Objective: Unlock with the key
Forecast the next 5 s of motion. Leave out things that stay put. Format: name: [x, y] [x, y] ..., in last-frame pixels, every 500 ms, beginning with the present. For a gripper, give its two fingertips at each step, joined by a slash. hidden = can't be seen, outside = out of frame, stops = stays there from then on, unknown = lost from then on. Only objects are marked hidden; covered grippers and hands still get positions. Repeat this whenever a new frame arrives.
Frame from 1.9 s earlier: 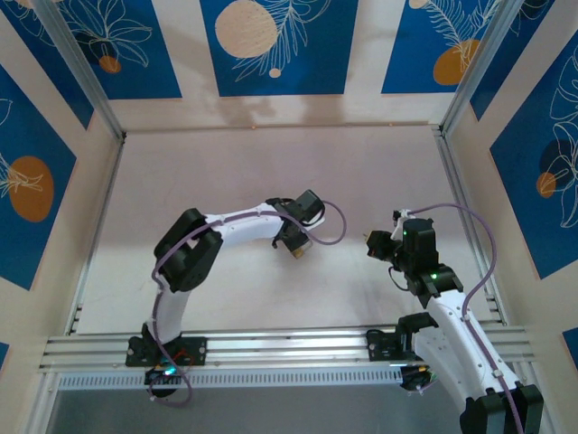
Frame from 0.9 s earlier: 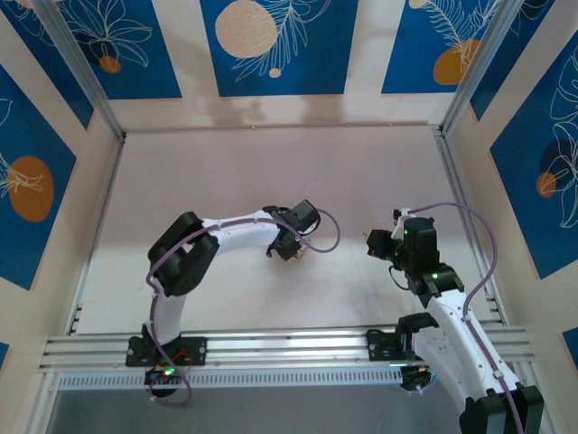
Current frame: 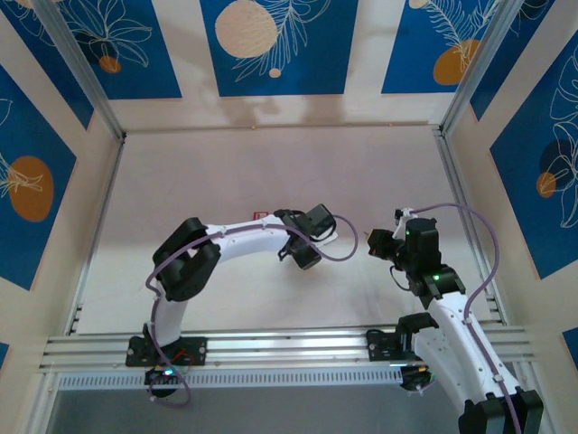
brass padlock: hidden [297, 254] [296, 257] [293, 264] [293, 266] [293, 266] [293, 266] [293, 266] [292, 266] [289, 264] [289, 261]
small silver key: [367, 234] [368, 235] [370, 236] [370, 236] [370, 236] [371, 235] [371, 235] [370, 235] [369, 236] [359, 238] [341, 241]
robot's left gripper: [301, 247]/[309, 259] [309, 246]/[312, 265] [308, 251]/[309, 264] [299, 259]/[302, 272] [298, 249]/[302, 267] [298, 254]/[302, 270] [298, 257]/[301, 270] [298, 259]/[301, 268] [298, 260]/[300, 267] [295, 256]/[297, 264] [298, 255]/[300, 263]
robot's right gripper: [372, 233]/[372, 233] [373, 235]/[374, 235] [375, 235]/[376, 235] [375, 235]/[375, 236] [375, 235]/[376, 235] [376, 235]/[376, 235] [377, 234]/[377, 235] [375, 235]/[376, 235] [374, 235]/[375, 235] [364, 237]/[365, 237] [346, 239]/[346, 239]

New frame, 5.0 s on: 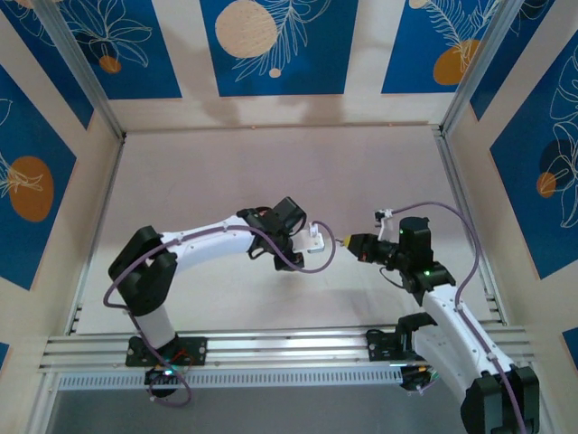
small silver key: [341, 241] [328, 249] hidden hidden hidden hidden hidden hidden hidden hidden hidden
robot's right gripper: [346, 239]/[346, 239] [331, 248]/[331, 248] [322, 254]/[323, 254] [320, 255]/[320, 255] [317, 256]/[317, 255] [316, 257]/[316, 257] [315, 257]/[315, 257] [313, 257]/[313, 257] [311, 255]/[311, 255] stops

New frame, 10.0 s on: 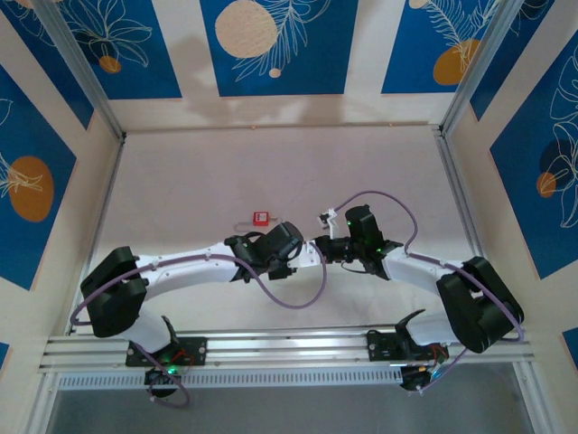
brass padlock: hidden hidden hidden hidden [275, 241] [275, 240] [279, 246] [287, 252] hidden hidden hidden
robot's left gripper: [293, 253]/[294, 259] [292, 252]/[293, 258] [292, 247]/[293, 253] [289, 242]/[289, 248] [286, 241]/[286, 246] [286, 240]/[286, 244] [290, 247]/[290, 252] [296, 252]/[297, 257] [301, 259]/[301, 265] [301, 257]/[302, 263] [298, 260]/[299, 268]
robot's right gripper: [298, 252]/[300, 252] [298, 251]/[298, 251] [298, 248]/[298, 248] [294, 243]/[294, 244] [291, 242]/[291, 243] [291, 241]/[291, 242] [293, 249]/[296, 251] [300, 251]/[305, 253] [306, 244]/[311, 247] [311, 247]/[316, 249] [304, 260]/[310, 262]

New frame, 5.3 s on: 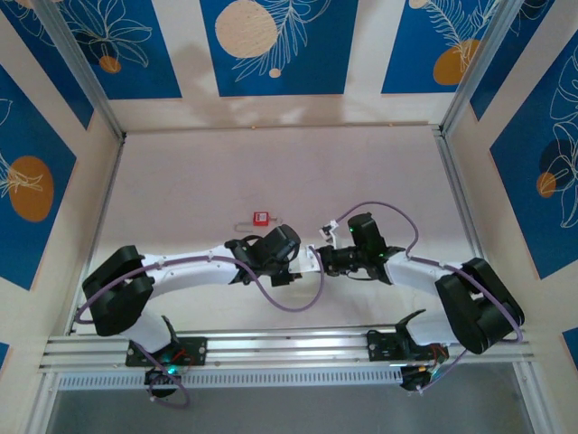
brass padlock: hidden hidden hidden hidden [288, 229] [291, 235] [290, 245] [291, 249] stops
robot's left gripper: [298, 261]/[299, 269] [296, 262]/[297, 270] [297, 252]/[300, 271] [285, 226]/[296, 261] [242, 196]/[266, 225] [225, 187]/[256, 210] [228, 189]/[259, 212] [230, 191]/[260, 214] [229, 193]/[259, 216] [220, 190]/[254, 210] [193, 206]/[229, 218]
robot's right gripper: [301, 265]/[306, 267] [297, 265]/[299, 266] [296, 262]/[297, 263] [293, 244]/[294, 244] [299, 229]/[300, 229] [302, 230]/[303, 230] [303, 248]/[304, 248] [305, 251]/[306, 251] [304, 248]/[310, 251] [313, 222]/[335, 226] [333, 188]/[366, 184]

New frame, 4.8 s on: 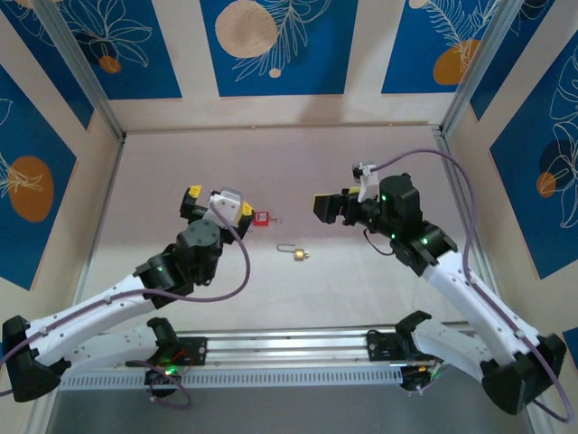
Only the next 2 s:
robot's left gripper: [202, 188]/[241, 202] [160, 213]/[196, 216] [168, 218]/[201, 220] [167, 202]/[199, 203] [168, 206]/[200, 206]
robot's right gripper: [316, 197]/[343, 192] [347, 202]/[379, 194] [355, 212]/[383, 205] [362, 199]/[390, 196] [363, 200]/[391, 198]

